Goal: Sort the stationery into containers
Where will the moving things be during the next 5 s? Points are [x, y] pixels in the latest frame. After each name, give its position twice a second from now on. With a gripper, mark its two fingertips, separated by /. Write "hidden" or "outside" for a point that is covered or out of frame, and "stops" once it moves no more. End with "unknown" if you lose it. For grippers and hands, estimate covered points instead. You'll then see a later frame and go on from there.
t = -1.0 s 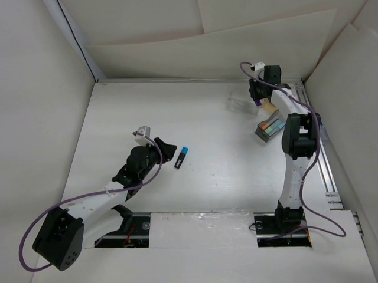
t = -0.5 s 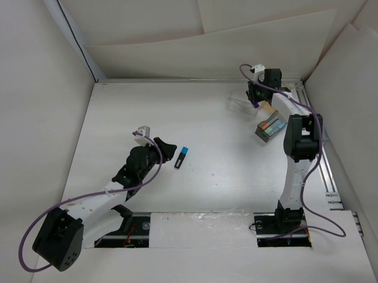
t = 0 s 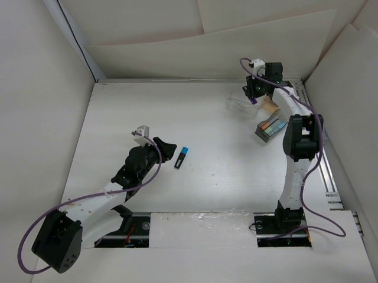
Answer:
purple-capped black highlighter: [250, 96] [246, 96] [243, 102] stops
blue-capped black highlighter: [181, 158] [181, 158] [181, 158] [181, 158] [181, 158] [181, 158] [181, 158] hidden [222, 98] [239, 90] [243, 92]
robot's left gripper: [168, 146]/[175, 145] [168, 146]/[175, 145] [168, 145]/[175, 144] [169, 145]/[175, 144] [170, 145]/[174, 145] [171, 150]/[187, 149] [175, 155]/[186, 155] [179, 154]/[184, 154] [217, 100]/[222, 100] [236, 88]/[241, 91] [243, 87]/[247, 89]
robot's right gripper: [246, 94]/[249, 93] [241, 95]/[245, 94] [239, 102]/[242, 100] [234, 104]/[240, 100] [233, 87]/[233, 87] [230, 118]/[244, 119] [240, 127]/[253, 129] [243, 126]/[256, 129] [258, 127]/[270, 131] [264, 125]/[275, 131] [263, 126]/[274, 131]

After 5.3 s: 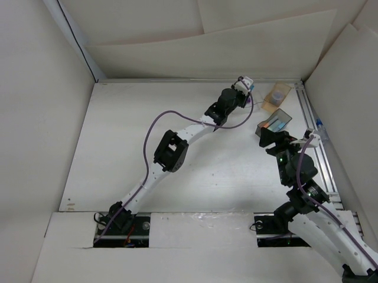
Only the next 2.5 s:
blue-capped black highlighter: [246, 93] [247, 97] [248, 108] stops
robot's left gripper: [245, 89]/[249, 92] [243, 86]/[248, 89] [240, 86]/[251, 93] [226, 85]/[246, 93] [201, 94]/[223, 96] [175, 126]/[196, 128]
robot's right gripper: [262, 127]/[273, 132] [261, 127]/[272, 131] [263, 127]/[273, 131] [265, 127]/[276, 131] [248, 129]/[265, 134] [244, 129]/[261, 133]

